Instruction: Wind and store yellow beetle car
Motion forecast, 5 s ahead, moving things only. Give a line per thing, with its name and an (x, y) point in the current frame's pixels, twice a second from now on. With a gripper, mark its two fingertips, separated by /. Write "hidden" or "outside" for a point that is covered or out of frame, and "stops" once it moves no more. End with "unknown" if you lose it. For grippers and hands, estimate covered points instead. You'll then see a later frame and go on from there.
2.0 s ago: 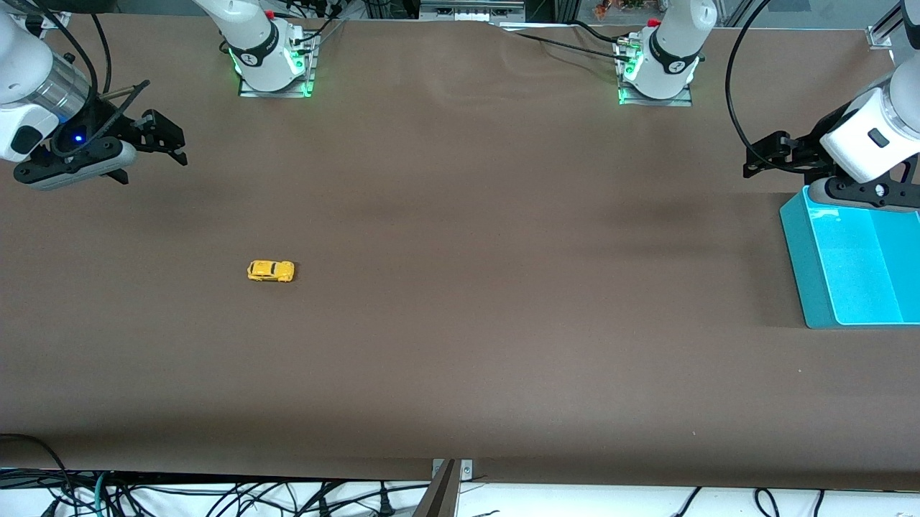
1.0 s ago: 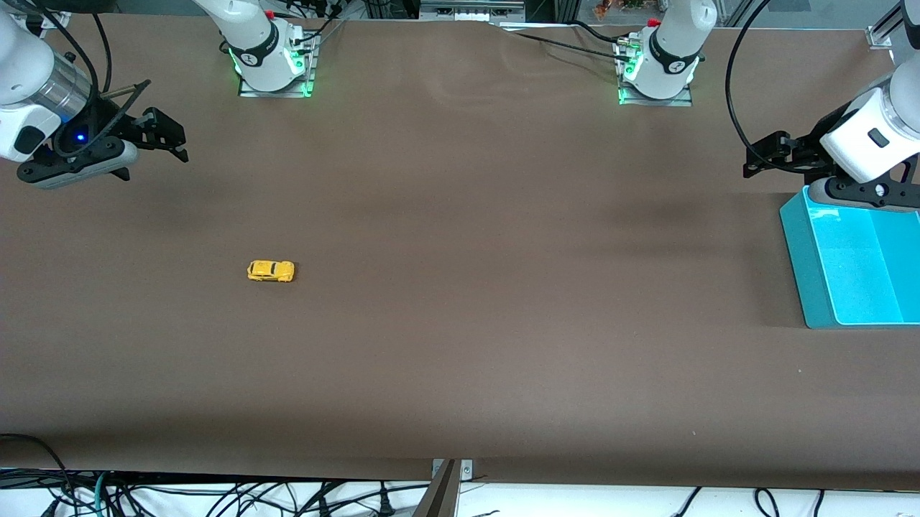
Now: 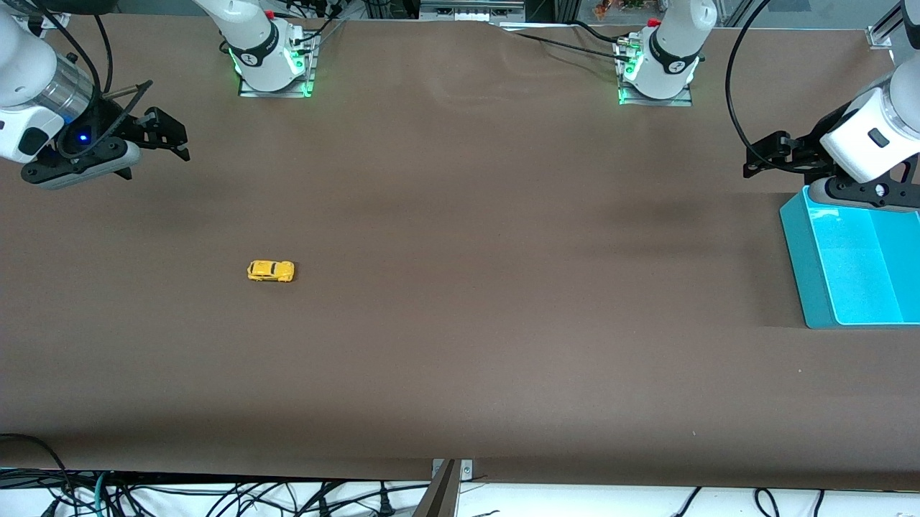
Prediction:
yellow beetle toy car: (272, 271) (272, 271) (272, 271) (272, 271) (273, 270) (276, 267) (282, 260) (280, 259) (244, 261) (207, 264) (191, 267)
robot's right gripper: (131, 174)/(184, 157) (159, 190)/(205, 169) (211, 237)/(241, 205) (250, 267)/(265, 233) (260, 276)/(272, 243) (267, 273)/(271, 258) (272, 267)/(275, 251) (271, 266)/(273, 251) (215, 271)/(218, 256) (177, 272)/(181, 257) (178, 280)/(183, 257)

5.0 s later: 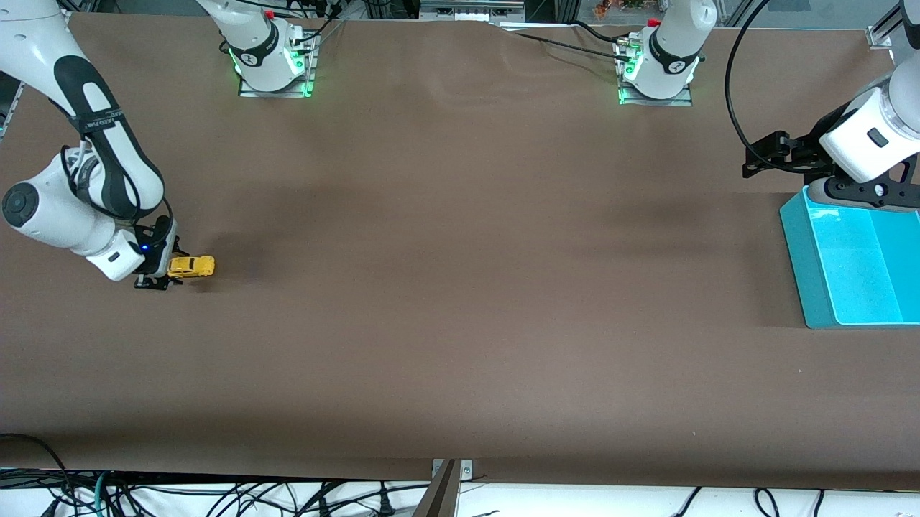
yellow beetle toy car: (191, 267) (289, 258) (452, 241) (635, 222) (755, 210) hidden hidden hidden (755, 210) stops
robot's left gripper: (743, 174)/(798, 181) (743, 174)/(798, 181) (744, 174)/(799, 181) (743, 175)/(799, 182) (743, 175)/(798, 182) (729, 178)/(782, 192) (721, 176)/(759, 211) (718, 182)/(732, 224) (730, 189)/(735, 227) (752, 181)/(755, 217) (758, 177)/(763, 210)
robot's right gripper: (178, 282)/(183, 257) (172, 303)/(178, 264) (152, 306)/(163, 265) (120, 297)/(136, 253) (114, 291)/(131, 247) (96, 281)/(127, 238) (90, 228)/(142, 201) (104, 178)/(161, 173) (101, 171)/(158, 167) (98, 167)/(155, 164) (94, 165)/(151, 162)

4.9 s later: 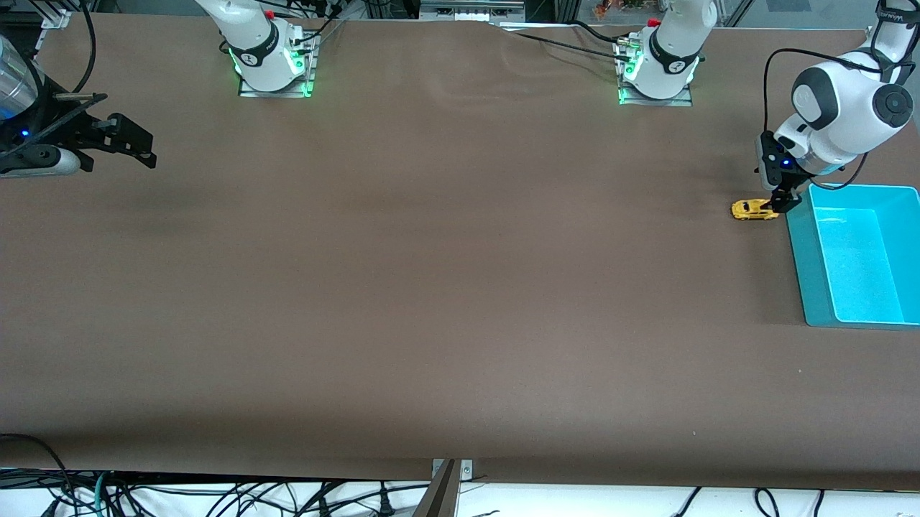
yellow beetle toy car: (755, 210) (755, 210) (755, 210) (755, 206) (755, 203) (768, 200) (813, 198) (854, 204) (855, 221) (848, 238) (846, 243)
robot's left gripper: (756, 176)/(761, 210) (758, 181)/(764, 214) (754, 185)/(760, 217) (756, 197)/(759, 213) (757, 198)/(760, 212) (761, 193)/(763, 209) (825, 190)/(828, 207) (858, 199)/(860, 215) (859, 216)/(861, 233) (852, 233)/(854, 249) (846, 239)/(848, 254)

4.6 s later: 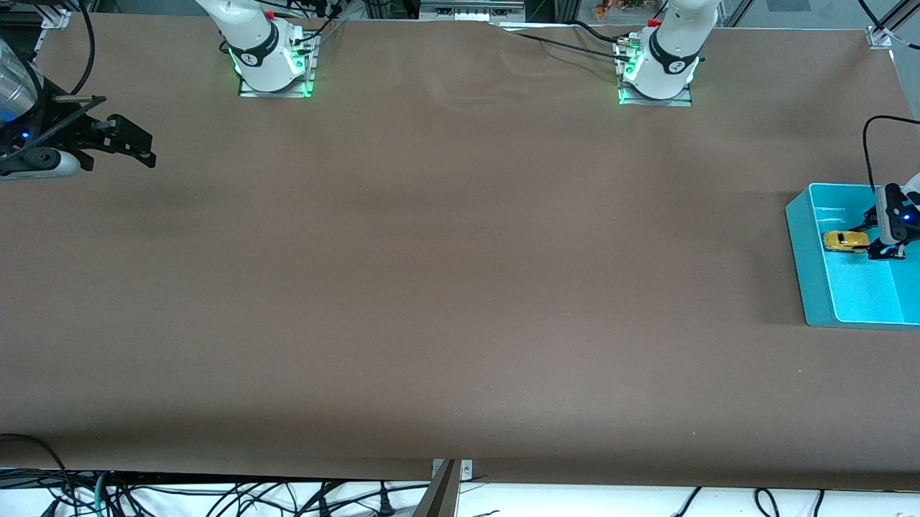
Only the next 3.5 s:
robot's left gripper: (849, 236)/(851, 251) (846, 239)/(849, 257) (870, 228)/(876, 265) (844, 219)/(852, 261) (774, 225)/(791, 269) (728, 198)/(766, 236) (734, 168)/(788, 188) (727, 171)/(782, 185)

